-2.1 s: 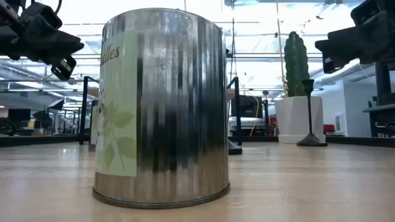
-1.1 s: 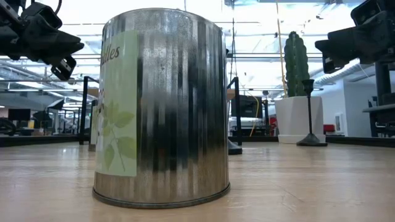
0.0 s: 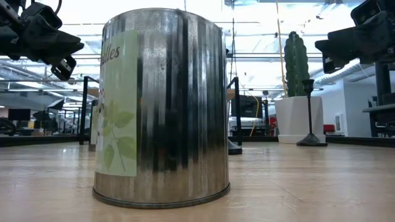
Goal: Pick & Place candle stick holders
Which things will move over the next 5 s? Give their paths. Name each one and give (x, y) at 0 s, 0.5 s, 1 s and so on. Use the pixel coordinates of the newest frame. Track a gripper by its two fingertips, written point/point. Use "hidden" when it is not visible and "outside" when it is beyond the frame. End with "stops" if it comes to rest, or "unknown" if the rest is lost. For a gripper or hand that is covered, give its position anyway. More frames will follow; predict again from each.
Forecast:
robot's left gripper: (83, 46)/(80, 42) (83, 46)/(80, 42) (93, 54)/(92, 51) (96, 29)/(95, 25) (92, 16)/(90, 10) (94, 39)/(96, 34) (108, 31)/(109, 24) (87, 16)/(89, 8) (5, 35)/(6, 27) outside outside
robot's right gripper: (326, 37)/(315, 45) (326, 37)/(315, 44) (317, 43)/(309, 50) stops

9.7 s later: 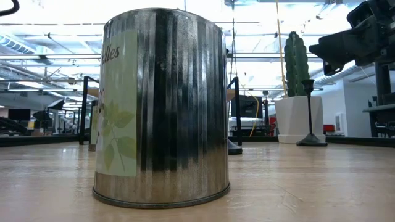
shiny metal candle tin: hidden hidden hidden (22, 11) (76, 8) (121, 19) hidden hidden hidden hidden hidden
robot's left gripper: outside outside outside outside outside (110, 21)/(110, 21) (124, 39)/(124, 39) (118, 58)/(118, 58) (117, 67)/(117, 67) (117, 69)/(117, 69) (118, 71)/(118, 71)

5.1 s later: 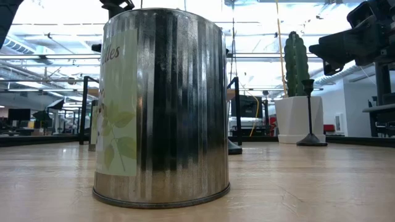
robot's left gripper: (118, 73)/(118, 73) (116, 74)/(116, 74) (114, 73)/(114, 73) (113, 73)/(115, 73) (114, 74)/(115, 73) (115, 70)/(116, 70) (116, 27)/(118, 26) outside outside (83, 49)/(84, 47) (93, 62)/(103, 57)

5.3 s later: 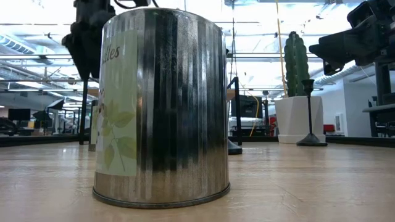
robot's left gripper: (84, 83)/(95, 81) (94, 99)/(106, 97) (92, 107)/(104, 105) (91, 111)/(103, 110) (89, 119)/(99, 119) (105, 120)/(108, 120) (108, 121)/(108, 121) (109, 109)/(110, 109) (114, 64)/(114, 64) (133, 14)/(133, 14) (151, 31)/(151, 31)

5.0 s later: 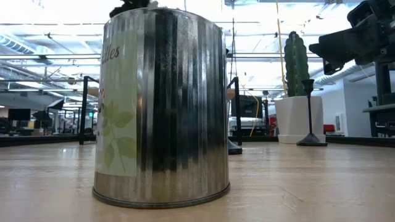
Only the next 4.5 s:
robot's left gripper: (151, 31)/(151, 31) (149, 62)/(149, 62) (145, 71)/(145, 71) (143, 72)/(143, 72) (140, 73)/(140, 73) (140, 73)/(141, 73) (141, 73)/(143, 72) (142, 72)/(145, 72) (145, 61)/(148, 61) (151, 70)/(154, 70)

